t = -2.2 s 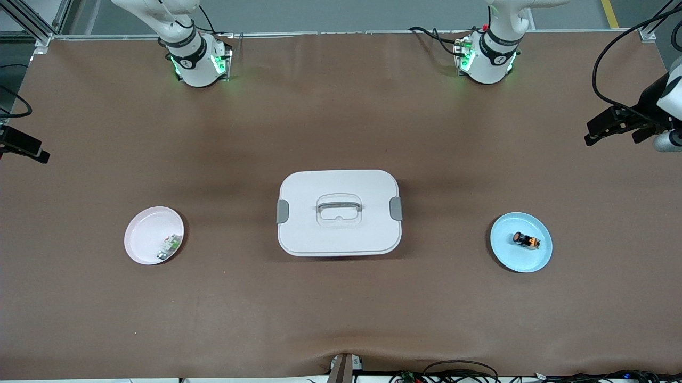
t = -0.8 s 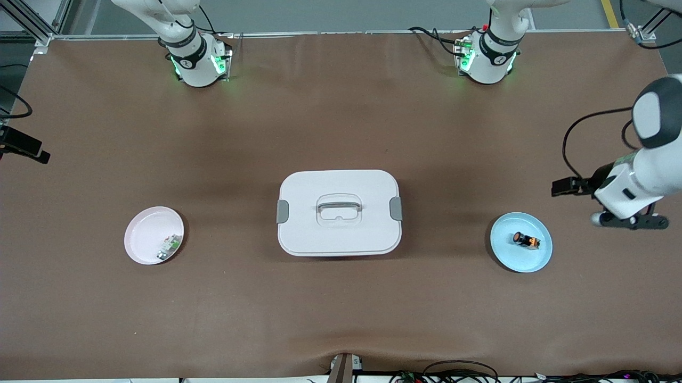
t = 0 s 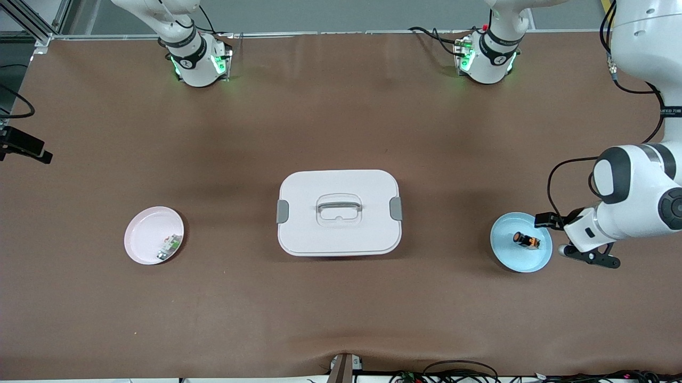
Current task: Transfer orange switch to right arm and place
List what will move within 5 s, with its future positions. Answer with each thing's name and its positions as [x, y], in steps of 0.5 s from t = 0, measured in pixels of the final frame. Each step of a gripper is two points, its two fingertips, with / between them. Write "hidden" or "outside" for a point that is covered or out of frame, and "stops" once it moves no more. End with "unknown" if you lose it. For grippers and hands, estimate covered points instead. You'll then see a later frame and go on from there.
robot's left gripper: [537, 225]/[568, 234] [527, 231]/[555, 240] [520, 234]/[547, 242] [515, 237]/[541, 245] [514, 240]/[540, 247] [511, 240]/[537, 247] [510, 240]/[536, 247] [511, 240]/[533, 246] [513, 241]/[533, 246] [524, 244]/[543, 241] [517, 247]/[531, 232]

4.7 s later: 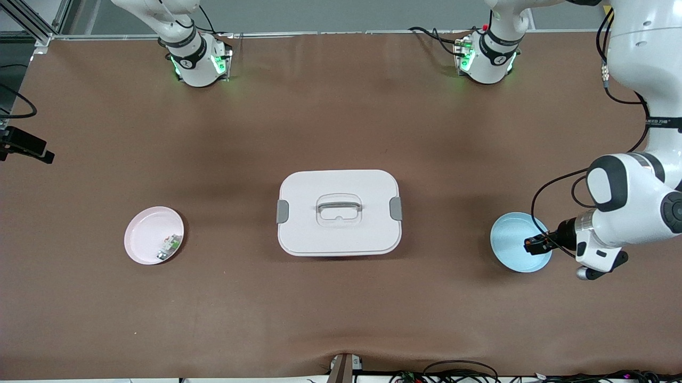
orange and black switch: [536, 246] [516, 235] [472, 211] [412, 189] [340, 164] [312, 157] [298, 155] stops
robot's left gripper: [527, 249]/[545, 239] [509, 246]/[518, 227] [468, 228]/[470, 201] [415, 208]/[412, 178] [337, 182]/[334, 153] [303, 174]/[304, 148] [296, 173]/[298, 148] stops
robot's right gripper: [7, 156]/[50, 159] [9, 157]/[53, 159] [6, 157]/[50, 160] outside/[43, 162] [26, 175]/[68, 175] [110, 172]/[141, 166] [179, 177]/[198, 172] [231, 175]/[247, 173] [258, 165]/[276, 159] [279, 163]/[300, 156] [285, 162]/[306, 154]

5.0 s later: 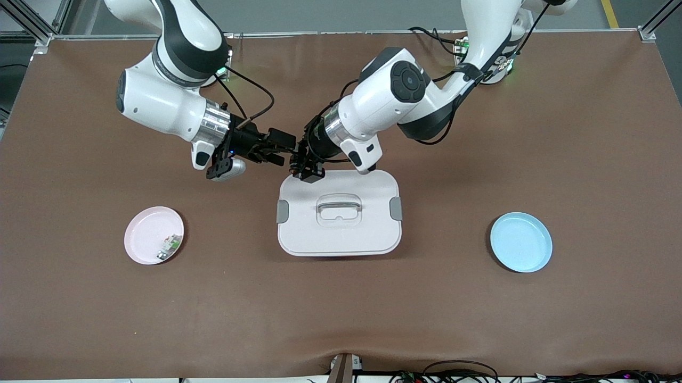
orange and black switch: [298, 155] [297, 156] [297, 157] [297, 157] [296, 158] [255, 169] [208, 181] [164, 197] [142, 218] [138, 233] [141, 237]
robot's left gripper: [296, 175]/[298, 149] [296, 175]/[298, 149] [296, 175]/[298, 150] [296, 175]/[298, 150] [297, 179]/[299, 146] [303, 186]/[305, 152] [342, 195]/[352, 165] [420, 208]/[440, 185] [482, 221]/[507, 206] [522, 208]/[552, 205] [528, 203]/[559, 200]
robot's right gripper: [285, 162]/[306, 154] [289, 162]/[305, 156] [295, 161]/[304, 158] [295, 161]/[304, 158] [293, 161]/[303, 158] [261, 168]/[273, 161] [199, 182]/[210, 172] [157, 200]/[166, 188] [130, 225]/[138, 212] [132, 241]/[139, 229] [132, 245]/[138, 233]

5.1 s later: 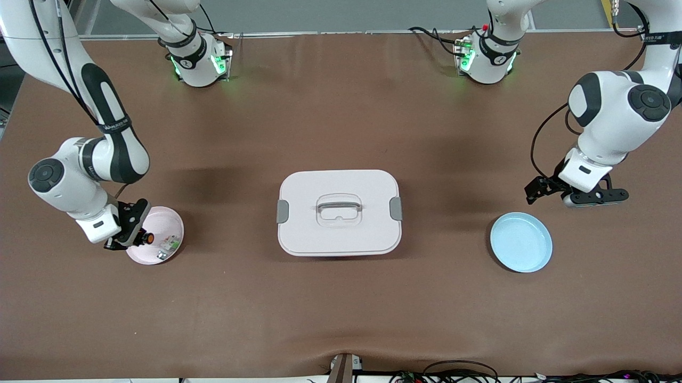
robot's left gripper: [530, 202]/[561, 200] [540, 200]/[573, 197] [554, 194]/[590, 191] [564, 185]/[602, 181] [567, 184]/[605, 180] [567, 183]/[606, 179] [570, 179]/[609, 175] [588, 151]/[632, 147] [582, 133]/[625, 130] [579, 125]/[621, 122] [578, 129]/[620, 127]
robot's right gripper: [134, 244]/[140, 232] [133, 239]/[140, 227] [137, 241]/[143, 229] [141, 241]/[147, 230] [142, 242]/[150, 229] [130, 242]/[146, 216] [104, 227]/[131, 207] [80, 201]/[115, 194] [55, 183]/[94, 182] [22, 177]/[65, 177] [37, 170]/[76, 172]

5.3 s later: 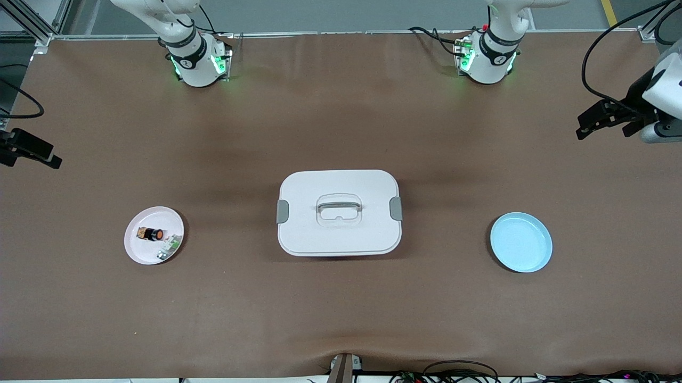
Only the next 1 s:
robot's right gripper: [16, 163]/[58, 165] [21, 152]/[63, 152] [15, 151]/[58, 147]

